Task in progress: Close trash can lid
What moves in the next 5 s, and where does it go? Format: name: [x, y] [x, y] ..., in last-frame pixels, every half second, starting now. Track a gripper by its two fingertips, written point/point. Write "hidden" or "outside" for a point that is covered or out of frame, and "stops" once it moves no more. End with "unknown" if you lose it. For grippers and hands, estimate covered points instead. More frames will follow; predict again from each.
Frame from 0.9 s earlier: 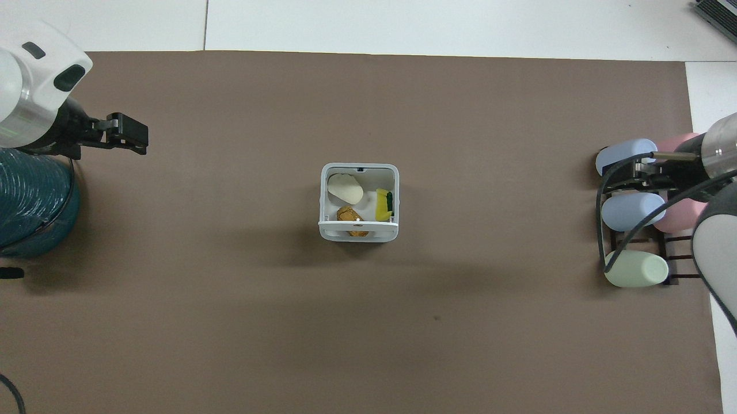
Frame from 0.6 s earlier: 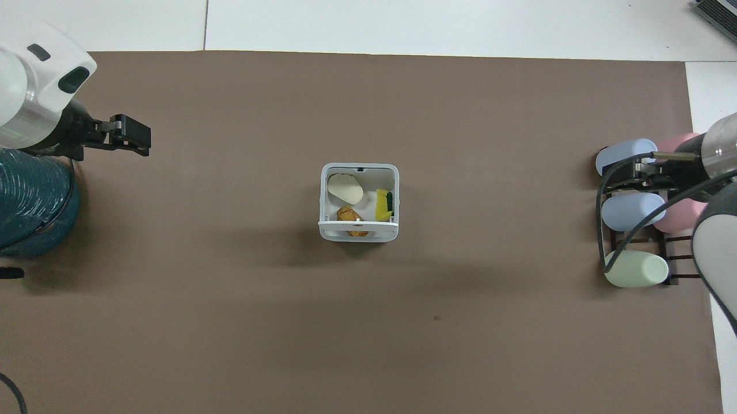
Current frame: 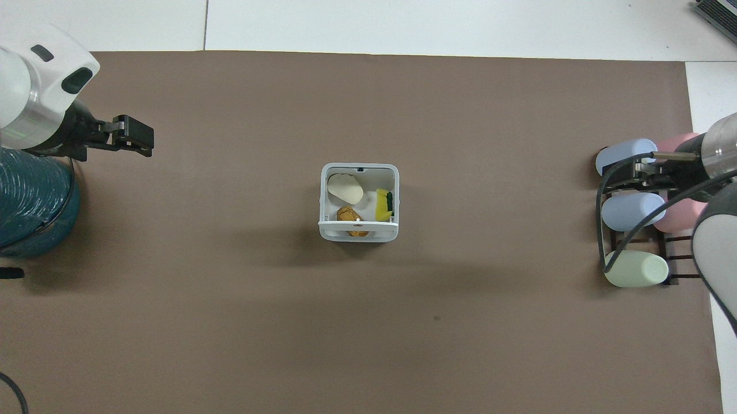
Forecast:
white trash can lid: [359, 227] [359, 227] [359, 227] [359, 227] [359, 227] [359, 226] [359, 224] [359, 211] [359, 205] stops
robot's left gripper: [145, 149]/[84, 154] [145, 176]/[121, 178] [195, 225]/[194, 225] [292, 254]/[291, 254] [339, 249]/[338, 249] [347, 231]/[347, 231] [354, 205]/[353, 205] [340, 179]/[339, 180] [344, 175]/[343, 175] [349, 170]/[348, 170] [350, 168]/[350, 169]

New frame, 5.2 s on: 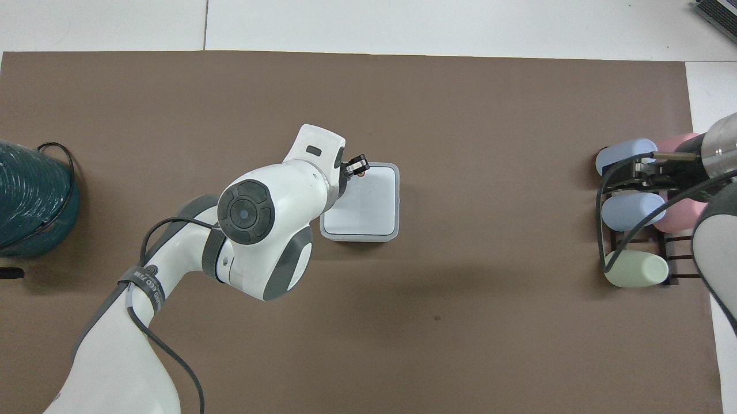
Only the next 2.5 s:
robot's left gripper: [351, 168]/[350, 168] [348, 171]/[348, 171] [302, 166]/[301, 166] [197, 159]/[194, 160] [129, 166]/[104, 167] [130, 166]/[73, 167]

